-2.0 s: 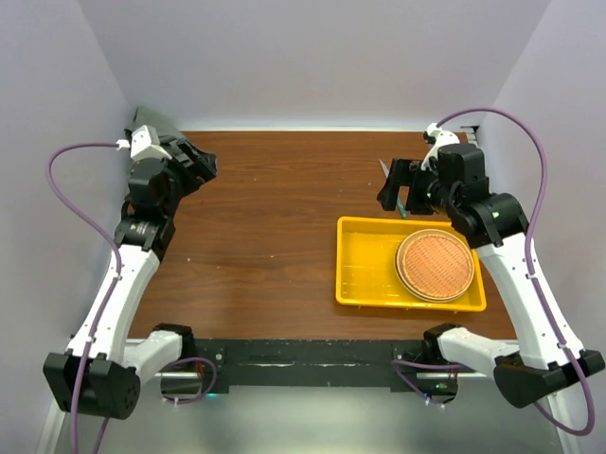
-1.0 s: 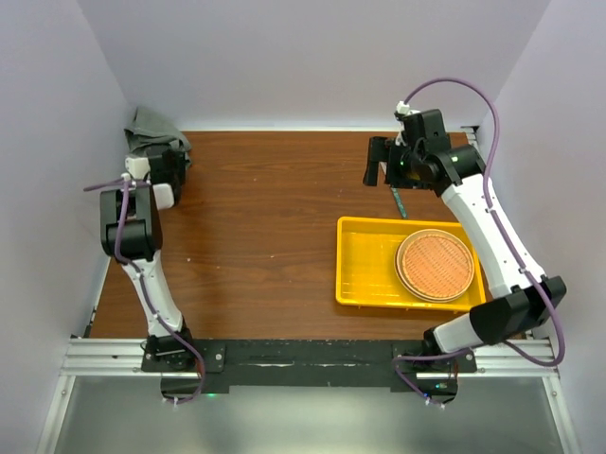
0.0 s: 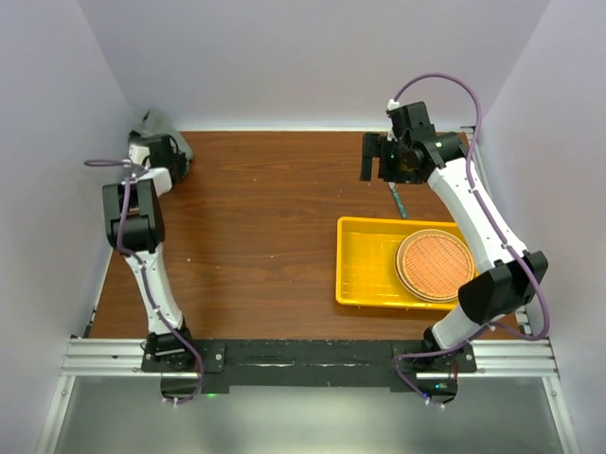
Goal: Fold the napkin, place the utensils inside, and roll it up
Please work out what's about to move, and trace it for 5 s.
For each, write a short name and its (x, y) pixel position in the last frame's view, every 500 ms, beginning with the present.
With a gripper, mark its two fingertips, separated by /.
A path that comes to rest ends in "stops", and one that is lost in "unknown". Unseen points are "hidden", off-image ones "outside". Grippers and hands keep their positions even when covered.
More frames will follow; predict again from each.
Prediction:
gray cloth napkin: (159, 143) (210, 203) (225, 233) (221, 235) (218, 236) (226, 247) (226, 221) (233, 167) (243, 177) (255, 240) (254, 239)
robot's left gripper: (184, 160)/(184, 160) (223, 217)/(223, 217) (205, 242)/(228, 229) (193, 255)/(211, 239) (204, 253)/(221, 236) (208, 252)/(221, 234) (214, 198)/(214, 198) (144, 29)/(144, 29) (155, 249)/(170, 237) (194, 195)/(205, 188) (241, 195)/(241, 195)
robot's right gripper: (362, 178)/(396, 180) (341, 210)/(372, 206) (290, 226)/(318, 218) (247, 242)/(266, 236) (258, 247)/(259, 246) (271, 255)/(271, 255) (276, 186)/(276, 186) (303, 121)/(303, 121) (307, 255)/(315, 255) (305, 236)/(323, 232) (298, 222)/(315, 222)

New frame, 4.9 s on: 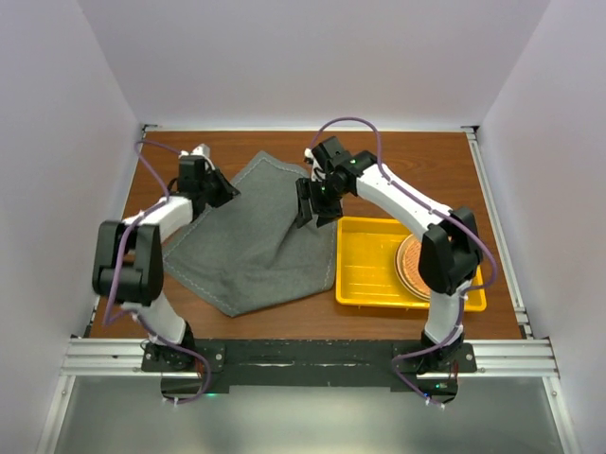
gray cloth napkin: (255, 240) (251, 237) (241, 224) (242, 215) (242, 215) (242, 215) (239, 209) (236, 201) stops
robot's left gripper: (237, 193)/(238, 192) (224, 194)/(224, 194) (191, 192)/(191, 192) (200, 194)/(206, 191) (272, 243)/(287, 249) (278, 264)/(291, 275) (281, 257)/(281, 257) (237, 202)/(247, 204) (275, 208)/(278, 208) (274, 218)/(279, 219) (272, 216)/(277, 217)
robot's right gripper: (299, 226)/(317, 225) (303, 214)/(321, 216) (296, 197)/(310, 200) (301, 182)/(323, 184) (324, 202)/(349, 199) (333, 217)/(357, 214) (332, 224)/(357, 220) (320, 217)/(343, 216) stops

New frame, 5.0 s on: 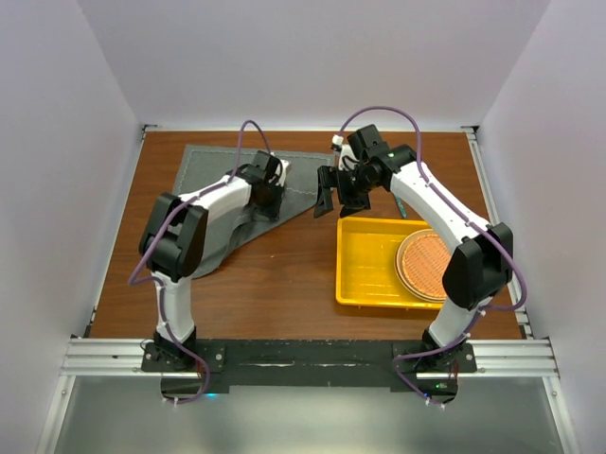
gray cloth napkin: (235, 200) (235, 200) (236, 201) (245, 213) (247, 216) (247, 216) (243, 219) stops
robot's left gripper: (272, 215)/(277, 217) (274, 210)/(274, 210) (287, 219)/(287, 219) (298, 265)/(303, 266) (255, 216)/(255, 216) (217, 224)/(217, 224) (200, 223)/(200, 223) (192, 227)/(192, 227) (185, 229)/(186, 229) (180, 253)/(180, 253) (179, 261)/(179, 260)
robot's right gripper: (316, 215)/(340, 215) (315, 211)/(340, 212) (317, 212)/(341, 212) (334, 214)/(360, 214) (302, 227)/(324, 223) (293, 261)/(309, 251) (296, 274)/(311, 263) (301, 276)/(316, 265) (286, 236)/(300, 229) (291, 225)/(304, 222) (294, 223)/(307, 219)

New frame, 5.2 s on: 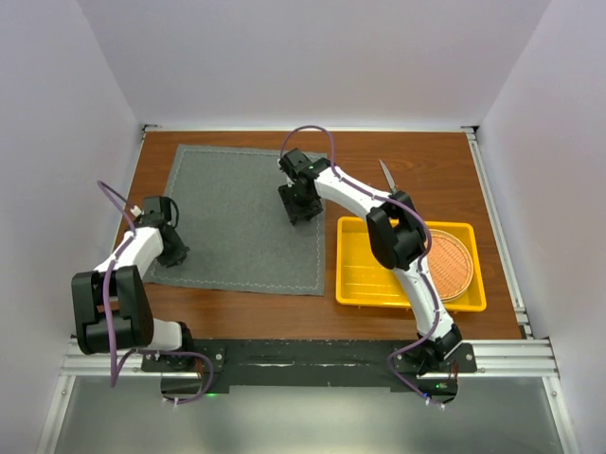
gray cloth napkin: (241, 221) (241, 221) (241, 221) (241, 221) (243, 220) (252, 215) (260, 209) (268, 204) (271, 202) stops
robot's left gripper: (177, 262)/(179, 261) (142, 261)/(153, 245) (139, 280)/(145, 266) (144, 288)/(150, 275) (141, 283)/(142, 281) (139, 281)/(139, 281) (182, 206)/(182, 206) (264, 162)/(264, 162) (293, 147)/(293, 147) (300, 150)/(300, 150) (308, 148)/(308, 148)
robot's right gripper: (294, 222)/(308, 217) (285, 225)/(308, 217) (308, 243)/(332, 234) (308, 243)/(332, 234) (308, 243)/(333, 234) (309, 243)/(333, 233) (318, 215)/(345, 207) (349, 183)/(377, 181) (361, 181)/(390, 181) (365, 184)/(394, 184) (369, 188)/(398, 188)

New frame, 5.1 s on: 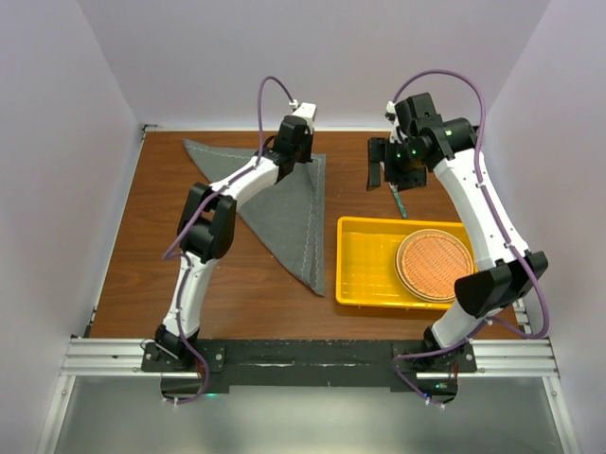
robot's left gripper: (308, 149)/(308, 149) (309, 148)/(309, 148) (312, 145)/(312, 145) (312, 147)/(312, 147) (302, 130)/(316, 130) (244, 146)/(245, 146) (228, 163)/(228, 163) (225, 159)/(225, 159) (218, 159)/(218, 159) (215, 152)/(215, 152) (218, 151)/(218, 151)
robot's right gripper: (369, 188)/(398, 188) (371, 189)/(400, 189) (372, 188)/(401, 189) (372, 190)/(401, 191) (368, 194)/(395, 195) (309, 251)/(333, 245) (298, 279)/(320, 271) (309, 278)/(325, 271) (319, 280)/(326, 277) (296, 249)/(314, 241) (311, 273)/(318, 270)

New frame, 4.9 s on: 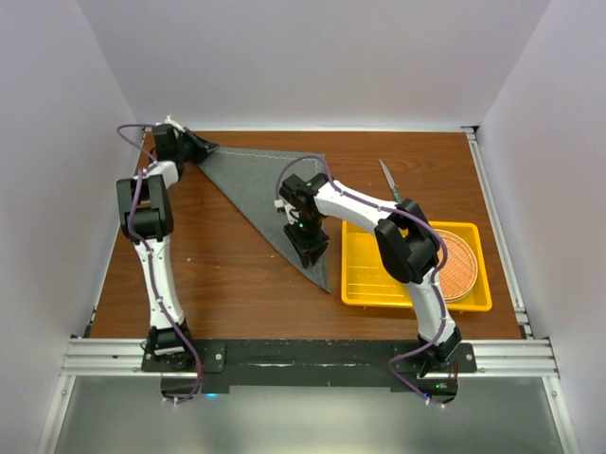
knife with teal handle: (393, 188) (393, 188) (393, 188) (393, 188) (393, 188) (393, 188) (393, 188) (392, 188) (387, 186) (336, 176) (258, 182)
robot's left gripper: (217, 145)/(217, 145) (210, 147)/(210, 147) (208, 148)/(208, 148) (194, 154)/(194, 154) (192, 146)/(196, 143) (234, 197)/(242, 194) (226, 207)/(236, 203) (235, 176)/(246, 175) (231, 181)/(243, 179) (221, 198)/(233, 194) (212, 214)/(224, 209)
robot's right gripper: (305, 266)/(312, 263) (315, 270)/(324, 266) (299, 258)/(309, 254) (302, 276)/(312, 272) (297, 244)/(319, 237) (329, 171)/(357, 172) (377, 187)/(401, 185) (384, 198)/(398, 197) (391, 193)/(392, 193) (338, 173)/(340, 172) (263, 195)/(265, 194)

